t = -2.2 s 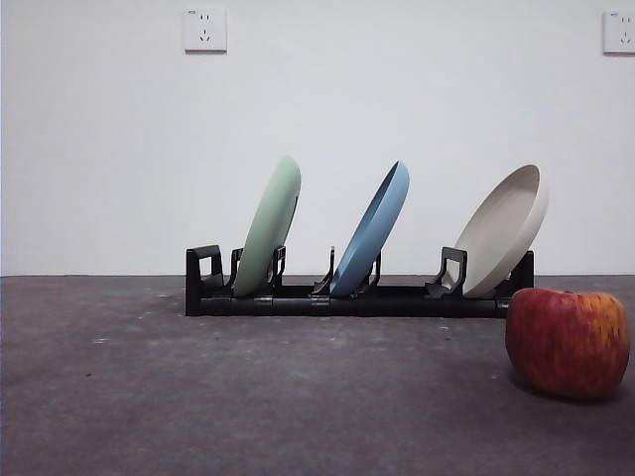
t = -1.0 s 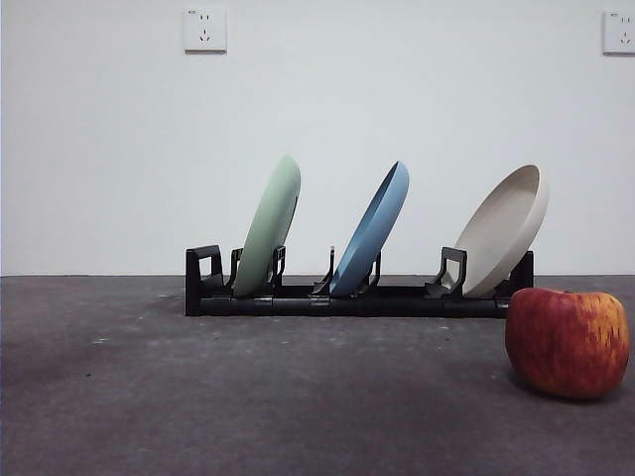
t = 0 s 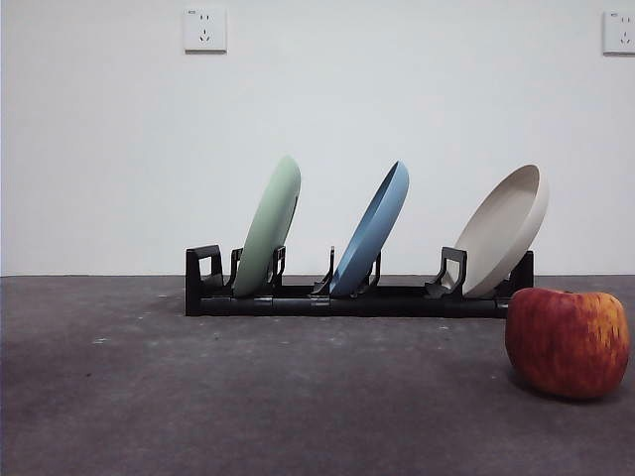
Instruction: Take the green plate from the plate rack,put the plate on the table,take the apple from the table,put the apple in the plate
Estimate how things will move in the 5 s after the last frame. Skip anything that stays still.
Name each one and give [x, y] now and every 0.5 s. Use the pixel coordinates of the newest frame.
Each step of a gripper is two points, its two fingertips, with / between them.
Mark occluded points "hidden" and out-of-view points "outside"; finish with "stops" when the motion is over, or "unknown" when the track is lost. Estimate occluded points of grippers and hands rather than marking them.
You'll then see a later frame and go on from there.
green plate: [267, 226] [267, 226] [267, 226] [267, 226] [267, 226] [267, 226] [267, 226] [268, 220] [264, 184] [236, 92] [203, 82]
left gripper: outside outside [54, 29]/[99, 0] [170, 63]/[222, 19] [236, 126]/[290, 98] [259, 171]/[308, 153] [272, 203]/[310, 193] [284, 189]/[291, 189] [276, 141]/[282, 141] [267, 60]/[272, 61] outside

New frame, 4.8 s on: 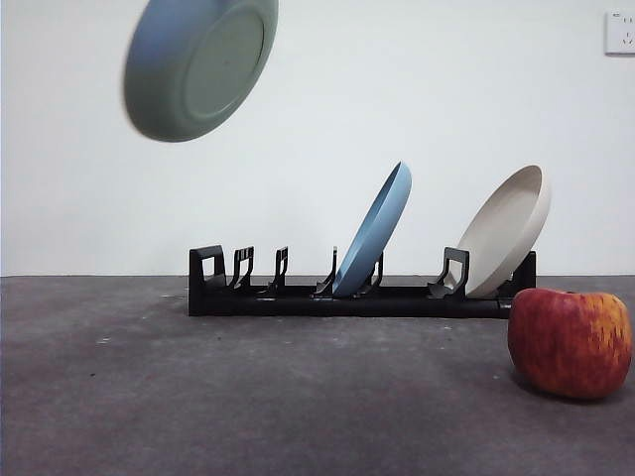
green plate: [201, 56] [208, 130] [258, 281] [275, 343] [275, 356] stops
red apple: [568, 343] [568, 343] [568, 343] [568, 343] [568, 343] [568, 343] [568, 343] [572, 342] [489, 210] [324, 275] [297, 322]
left gripper: outside [237, 109]/[240, 118] [282, 290]/[287, 302] [308, 360]/[323, 373] [310, 345]/[319, 352] outside outside outside outside outside outside
right gripper: outside outside outside outside outside [523, 245]/[617, 268] [518, 319]/[617, 317] [530, 352]/[614, 332] [444, 218]/[537, 210] [283, 285]/[368, 279] [257, 340]/[338, 318]

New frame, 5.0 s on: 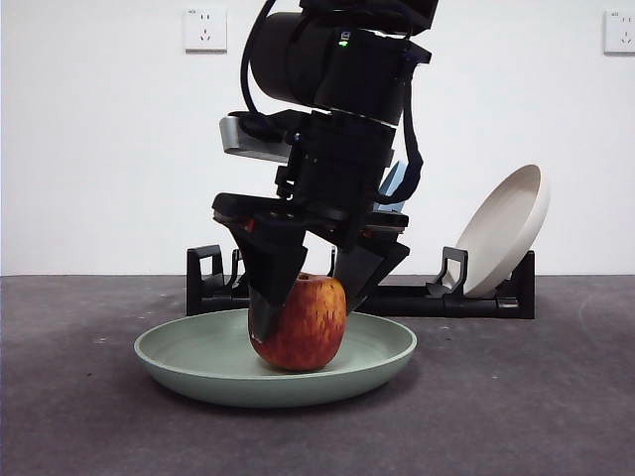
right gripper: [258, 340]/[338, 318] [233, 334]/[340, 312] [348, 98]/[445, 126] [461, 0]/[551, 14] outside outside outside outside outside outside outside

